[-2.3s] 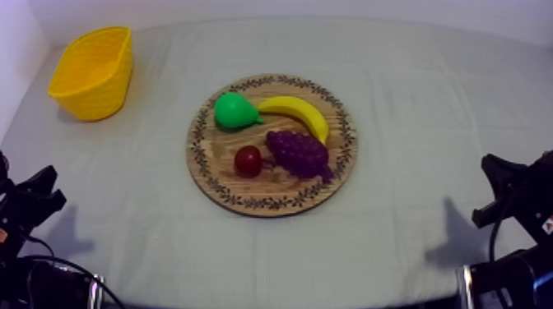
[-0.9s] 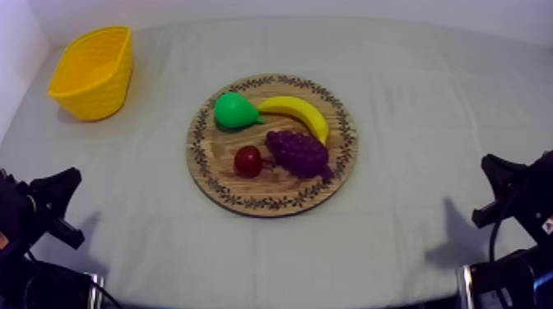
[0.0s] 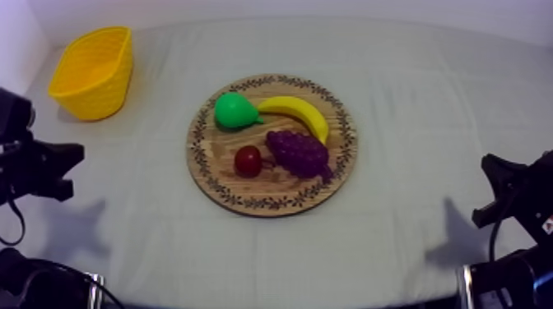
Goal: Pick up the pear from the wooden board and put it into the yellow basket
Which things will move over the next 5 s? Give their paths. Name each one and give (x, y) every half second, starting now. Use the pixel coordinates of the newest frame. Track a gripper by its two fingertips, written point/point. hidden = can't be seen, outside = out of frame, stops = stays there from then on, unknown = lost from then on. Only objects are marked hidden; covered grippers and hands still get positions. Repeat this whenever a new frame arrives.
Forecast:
robot's left gripper: (81, 156)/(81, 156) (94, 122)/(94, 122) (143, 87)/(143, 87) (188, 57)/(188, 57) (201, 54)/(201, 54) (199, 52)/(205, 71) (196, 52)/(212, 94) (205, 70)/(223, 110) (215, 93)/(234, 129) (221, 102)/(240, 137) (225, 109)/(242, 134)

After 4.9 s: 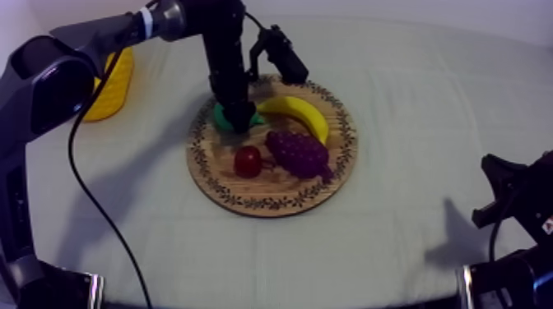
green pear: (235, 115) (235, 117) (240, 94) (195, 66) (149, 37) (95, 23) (56, 26) (69, 34) (86, 56) (93, 67) (101, 77)
robot's left gripper: (225, 108)/(243, 136) (225, 111)/(242, 135) (227, 88)/(245, 114) (208, 38)/(229, 66) (157, 24)/(180, 45) (78, 25)/(102, 36) (34, 35)/(60, 34) (57, 47)/(84, 41) (76, 72)/(102, 68) (76, 85)/(113, 78) (67, 69)/(105, 61)

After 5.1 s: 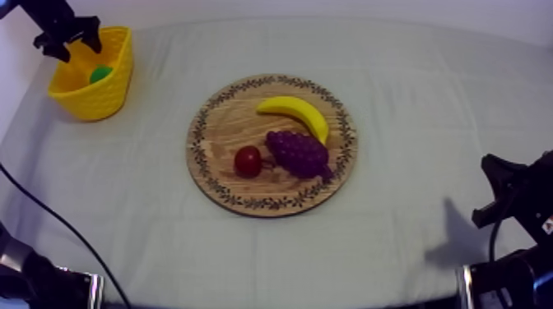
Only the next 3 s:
robot's left gripper: (67, 63)/(101, 57) (56, 49)/(78, 45) (37, 57)/(49, 56) (37, 89)/(38, 89) (48, 143)/(48, 143) (55, 171)/(55, 171) (49, 164)/(49, 164)

